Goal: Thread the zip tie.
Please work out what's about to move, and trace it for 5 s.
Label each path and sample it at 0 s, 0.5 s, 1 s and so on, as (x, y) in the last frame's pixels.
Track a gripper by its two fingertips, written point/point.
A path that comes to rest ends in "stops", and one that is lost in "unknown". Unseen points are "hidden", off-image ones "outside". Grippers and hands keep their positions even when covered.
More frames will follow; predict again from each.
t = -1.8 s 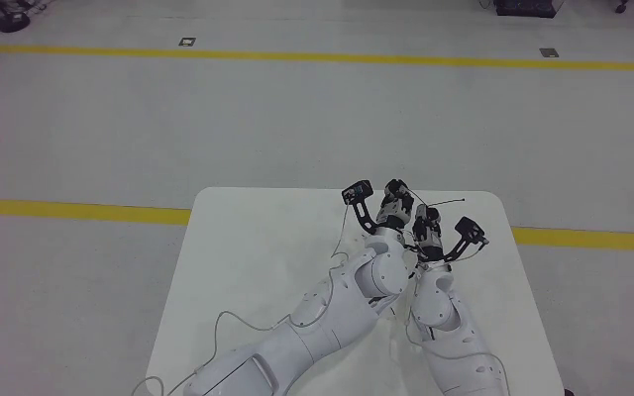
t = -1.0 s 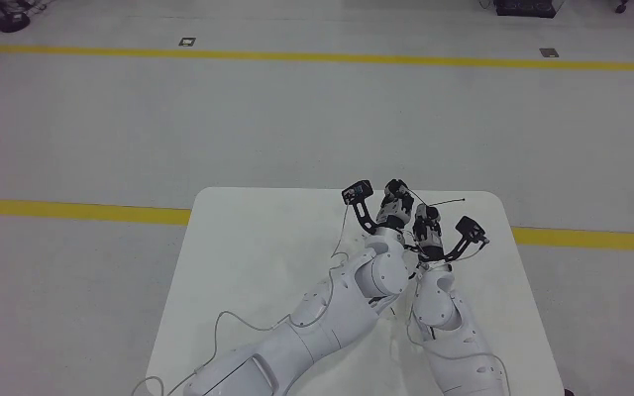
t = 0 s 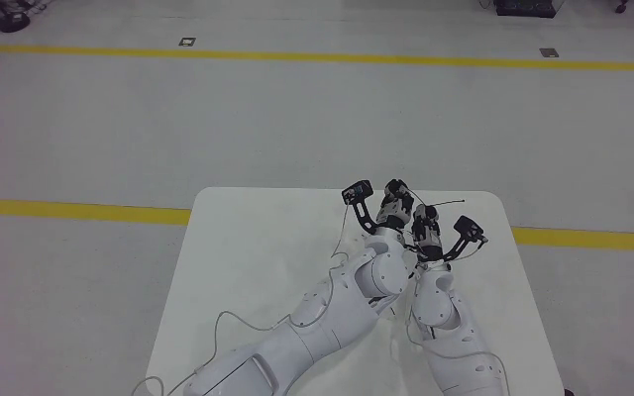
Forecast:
black zip tie: (429, 201) (429, 201) (427, 199) (423, 197) (420, 197) (416, 195) (412, 194) (410, 192) (408, 190) stops
left gripper: (399, 184)/(402, 187) (399, 184)/(402, 187) (399, 183)/(402, 186) (396, 181)/(399, 184) (393, 183)/(396, 186) (392, 182)/(395, 185) (391, 180)/(394, 183) (391, 177)/(394, 180) (391, 174)/(394, 177) stops

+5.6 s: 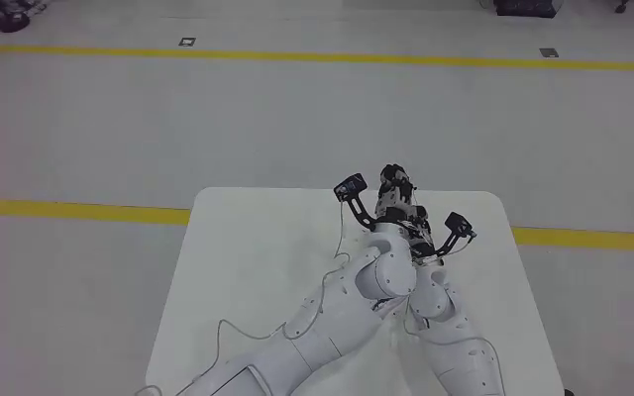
black zip tie: (406, 185) (412, 183) (379, 181) (357, 194) (346, 209) hidden hidden hidden hidden hidden hidden
left gripper: (393, 168)/(396, 171) (387, 170)/(390, 173) (358, 174)/(361, 177) (337, 188)/(340, 191) (326, 204)/(330, 206) (320, 209)/(324, 211) (316, 208)/(320, 210) (316, 212)/(320, 213) (321, 222)/(325, 223) (313, 221)/(331, 222) (304, 214)/(350, 222)
right gripper: (411, 205)/(415, 208) (413, 199)/(428, 215) (443, 201)/(452, 223) (463, 200)/(466, 223) (473, 199)/(474, 222) (477, 199)/(478, 222) (478, 199)/(479, 222) (477, 200)/(478, 223) (474, 199)/(475, 223) stops

